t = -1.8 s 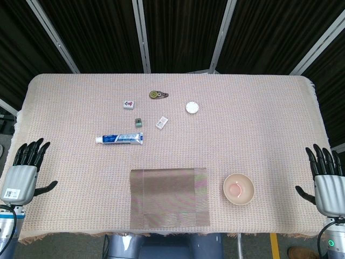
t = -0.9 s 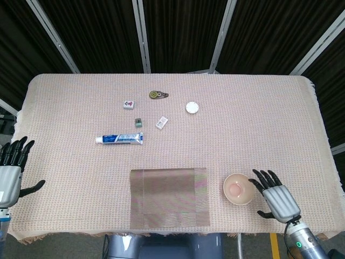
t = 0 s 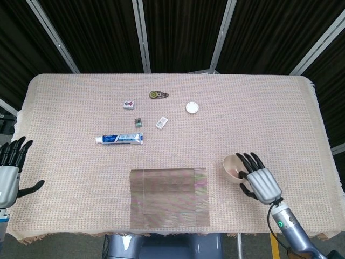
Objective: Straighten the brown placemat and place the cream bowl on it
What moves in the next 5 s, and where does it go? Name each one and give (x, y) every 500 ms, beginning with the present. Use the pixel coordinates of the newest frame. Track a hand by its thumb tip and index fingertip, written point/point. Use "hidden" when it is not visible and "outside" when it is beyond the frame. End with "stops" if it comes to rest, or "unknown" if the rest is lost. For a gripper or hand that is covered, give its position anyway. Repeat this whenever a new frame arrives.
cream bowl: (237, 169) (256, 122) (265, 115) (261, 125) (260, 128) stops
left robot hand: (44, 181)/(32, 141) (43, 180)/(31, 140) (43, 178)/(30, 138) (48, 179)/(37, 139) (74, 195)/(78, 159) (101, 217)/(115, 198) (116, 229)/(130, 220) (125, 229)/(139, 221) (131, 227)/(144, 221) (135, 228)/(146, 223) (137, 228)/(147, 223)
right robot hand: (241, 185)/(240, 175) (257, 138)/(258, 128) (265, 129)/(267, 119) (261, 141)/(262, 113) (274, 164)/(279, 126) (286, 182)/(295, 142) (286, 185)/(297, 146) (288, 184)/(299, 146) stops

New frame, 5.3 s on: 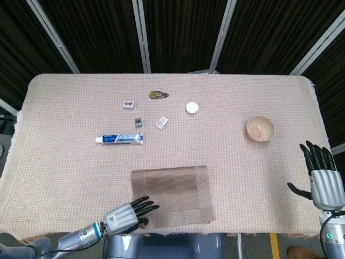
brown placemat: (172, 197) (171, 197) (171, 196) (167, 174) (149, 161) stops
left robot hand: (139, 226)/(147, 222) (141, 222)/(146, 220) (151, 189)/(156, 189) (121, 136)/(125, 135) (89, 136)/(85, 111) (70, 151)/(58, 112) (54, 174)/(45, 134) (57, 177)/(50, 136) (60, 177)/(53, 137) stops
right robot hand: (288, 183)/(300, 145) (288, 183)/(301, 144) (289, 183)/(303, 143) (290, 182)/(303, 143) (285, 183)/(295, 144) (269, 189)/(269, 152) (237, 194)/(220, 168) (217, 195)/(199, 176) (207, 194)/(190, 177) (204, 192)/(186, 176) (199, 190)/(184, 176)

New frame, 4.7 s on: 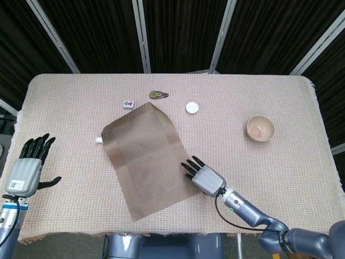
brown placemat: (150, 161) (150, 161) (149, 160) (148, 160) (154, 169) (194, 177) (204, 177) stops
left robot hand: (60, 178)/(55, 138) (60, 178)/(55, 138) (61, 178)/(55, 138) (61, 178)/(56, 139) (61, 179)/(56, 139) (65, 181)/(61, 141) (65, 182)/(61, 142) (72, 185)/(73, 147) (91, 190)/(104, 160) (120, 187)/(136, 170) (134, 186)/(151, 174)
right robot hand: (203, 191)/(186, 175) (197, 189)/(182, 176) (191, 187)/(178, 176) (189, 186)/(183, 178) (202, 192)/(197, 186) (240, 176)/(236, 172) (237, 153)/(226, 143) (253, 145)/(243, 122) (296, 161)/(304, 122) (283, 182)/(296, 144) (284, 181)/(298, 142)

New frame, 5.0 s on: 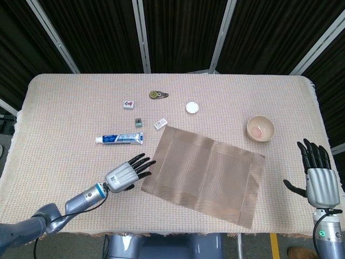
brown placemat: (204, 176) (205, 176) (205, 176) (206, 176) (206, 177) (207, 177) (206, 180) (190, 186) (179, 191) (175, 193) (174, 193)
left robot hand: (134, 186)/(151, 174) (139, 187)/(156, 176) (144, 187)/(160, 179) (148, 188)/(162, 182) (153, 187)/(162, 183) (157, 186)/(163, 182) (148, 196)/(156, 190) (131, 209)/(140, 202) (120, 220)/(129, 213) (115, 227)/(133, 209) (112, 219)/(134, 188)

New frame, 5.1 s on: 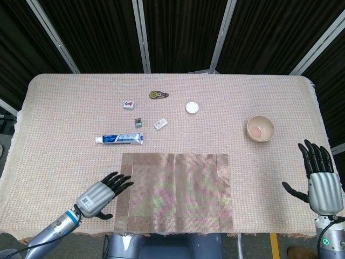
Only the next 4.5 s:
cream bowl: (260, 128) (260, 128) (260, 128) (260, 128) (260, 128) (255, 127) (226, 142) (187, 175) (175, 185) (174, 187)
left robot hand: (112, 216)/(133, 183) (88, 174)/(95, 137) (73, 162)/(68, 124) (68, 160)/(61, 121) (69, 161)/(62, 122) (72, 163)/(65, 124) (73, 164)/(66, 124) (69, 164)/(60, 123) (68, 165)/(59, 124) (61, 171)/(53, 131)
right robot hand: (283, 183)/(299, 144) (278, 178)/(284, 139) (275, 160)/(275, 131) (269, 150)/(268, 133) (263, 145)/(263, 136) (258, 142)/(257, 135) (233, 157)/(231, 150) (196, 185)/(192, 178) (188, 193)/(173, 179) (223, 187)/(206, 161)

